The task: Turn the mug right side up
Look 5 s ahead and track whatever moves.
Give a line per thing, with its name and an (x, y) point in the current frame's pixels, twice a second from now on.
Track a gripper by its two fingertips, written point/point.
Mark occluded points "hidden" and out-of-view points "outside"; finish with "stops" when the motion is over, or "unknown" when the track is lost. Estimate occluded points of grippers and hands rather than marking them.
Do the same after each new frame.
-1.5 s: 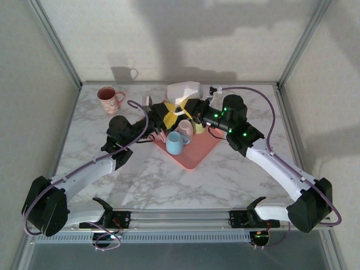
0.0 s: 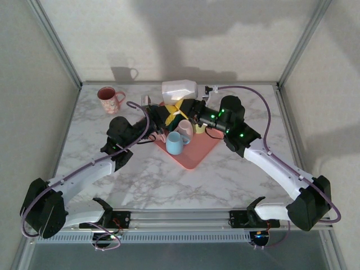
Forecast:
white mug: (179, 94) (175, 95) (171, 96) (165, 99) (145, 104) (117, 106) (103, 112) (103, 117) stops
robot's left gripper: (175, 109)/(175, 108) (171, 108)/(172, 108) (170, 107)/(171, 107) (164, 112)/(165, 112) (148, 117)/(150, 116) (120, 116)/(121, 115) (106, 123)/(108, 122) (107, 124)/(108, 124) (103, 123)/(111, 120) (111, 121)/(120, 118) (135, 127)/(141, 125)
robot's right gripper: (176, 105)/(177, 107) (176, 101)/(181, 108) (177, 106)/(183, 112) (183, 113)/(192, 119) (191, 119)/(205, 120) (189, 120)/(203, 120) (189, 120)/(202, 121) (185, 122)/(198, 123) (185, 123)/(198, 123) (188, 129)/(200, 127) (191, 151)/(196, 138)

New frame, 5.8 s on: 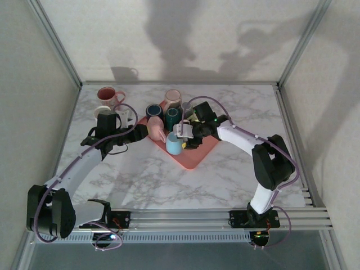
light blue mug: (175, 143) (175, 143) (176, 145) (175, 144) (175, 144) (175, 143) (175, 140) (175, 133) (178, 114) (181, 97) (181, 92)
robot's left gripper: (142, 132)/(148, 130) (142, 132)/(148, 130) (142, 131)/(148, 129) (142, 131)/(148, 129) (142, 131)/(148, 129) (142, 131)/(148, 130) (141, 131)/(148, 129) (142, 125)/(148, 122) (149, 121)/(153, 118) (162, 117)/(165, 115) (171, 109)/(171, 105)
robot's right gripper: (183, 145)/(182, 132) (182, 146)/(182, 136) (184, 148)/(185, 140) (184, 150)/(185, 143) (183, 149)/(185, 143) (183, 146)/(184, 144) (184, 146)/(185, 144) (183, 139)/(185, 137) (186, 123)/(187, 122) (186, 106)/(187, 106) (183, 101)/(184, 102)

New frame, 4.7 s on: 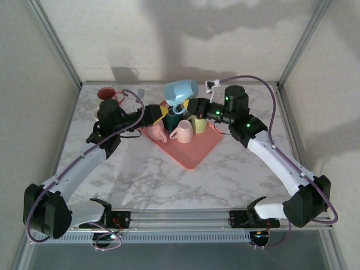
light blue mug: (181, 94) (181, 90) (181, 88) (180, 86) (178, 85) (170, 81) (159, 84) (142, 102) (125, 117) (120, 119) (121, 118)
robot's left gripper: (165, 113)/(167, 111) (172, 109)/(173, 104) (176, 107)/(176, 101) (177, 100)/(177, 99) (175, 99)/(175, 98) (166, 94)/(166, 94) (159, 95)/(160, 95) (139, 116)/(141, 115) (121, 130)/(124, 129) (120, 129)/(123, 128) (122, 123)/(124, 123)
robot's right gripper: (185, 104)/(186, 104) (184, 100)/(185, 100) (184, 98)/(185, 98) (183, 97)/(184, 97) (182, 96)/(183, 97) (179, 97)/(181, 99) (183, 104)/(188, 106) (197, 116)/(207, 116) (196, 118)/(206, 118) stops

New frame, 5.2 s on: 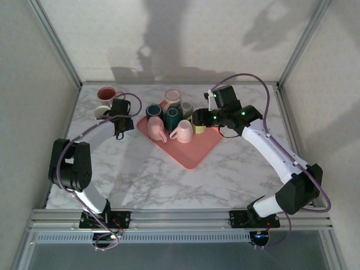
pale pink mug: (183, 131) (183, 131) (183, 131) (183, 131) (183, 131) (184, 132) (186, 134) (189, 137) (189, 136) (186, 132) (180, 118)
robot's left gripper: (122, 124)/(125, 123) (119, 122)/(127, 120) (122, 115)/(134, 113) (127, 118)/(139, 117) (129, 118)/(140, 117) (128, 118)/(139, 116) (128, 119)/(138, 118) (128, 119)/(138, 117) (129, 119)/(138, 116) (133, 121)/(141, 117) (142, 126)/(147, 119)
robot's right gripper: (194, 119)/(205, 119) (197, 121)/(207, 123) (179, 130)/(190, 136) (174, 130)/(183, 139) (175, 128)/(183, 137) (179, 133)/(186, 139) (185, 139)/(190, 141) (185, 139)/(188, 140) (188, 139)/(190, 140) (184, 136)/(186, 137) (183, 122)/(185, 124)

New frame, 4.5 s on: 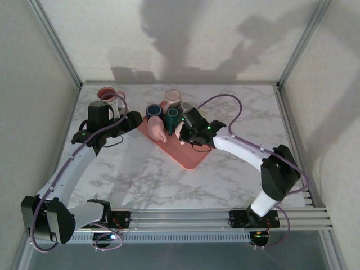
pale pink mug: (185, 131) (180, 117) (175, 107) (171, 103) (168, 102) (168, 100) (167, 99) (165, 98) (163, 99) (155, 104) (132, 114)
robot's left gripper: (134, 121)/(142, 117) (143, 125)/(148, 119) (156, 120)/(158, 113) (163, 121)/(164, 114) (164, 115)/(164, 110) (165, 113)/(164, 111) (164, 112)/(164, 110) (162, 110)/(162, 109) (161, 111)/(161, 110) (152, 111)/(154, 110) (132, 128)/(135, 127)
robot's right gripper: (184, 135)/(186, 136) (183, 122)/(185, 123) (175, 114)/(177, 116) (171, 111)/(172, 112) (169, 111)/(170, 112) (168, 109)/(169, 111) (168, 109)/(169, 110) (167, 108)/(169, 111) (170, 113)/(177, 119) (188, 122)/(200, 125) (195, 125)/(207, 129)

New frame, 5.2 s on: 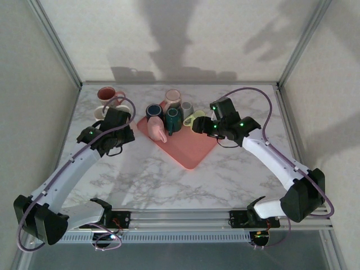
pale pink mug: (118, 120) (112, 130) (112, 135) stops
salmon pink mug: (156, 129) (156, 129) (156, 129) (156, 129) (156, 129) (156, 129) (156, 129) (156, 129) (156, 129) (156, 126) (157, 119)
robot's left gripper: (124, 134)/(127, 133) (115, 140)/(117, 139) (115, 143)/(118, 142) (116, 143)/(118, 142) (112, 142)/(121, 140) (108, 135)/(119, 132) (115, 130)/(126, 126) (121, 129)/(131, 125) (122, 129)/(132, 126) stops
robot's right gripper: (195, 127)/(208, 130) (195, 127)/(208, 130) (191, 132)/(201, 134) (188, 133)/(198, 134) (186, 135)/(197, 136) (179, 138)/(188, 137) (165, 137)/(174, 135) (162, 135)/(168, 134) (160, 136)/(165, 135) (159, 137)/(162, 136) (159, 136)/(162, 135)

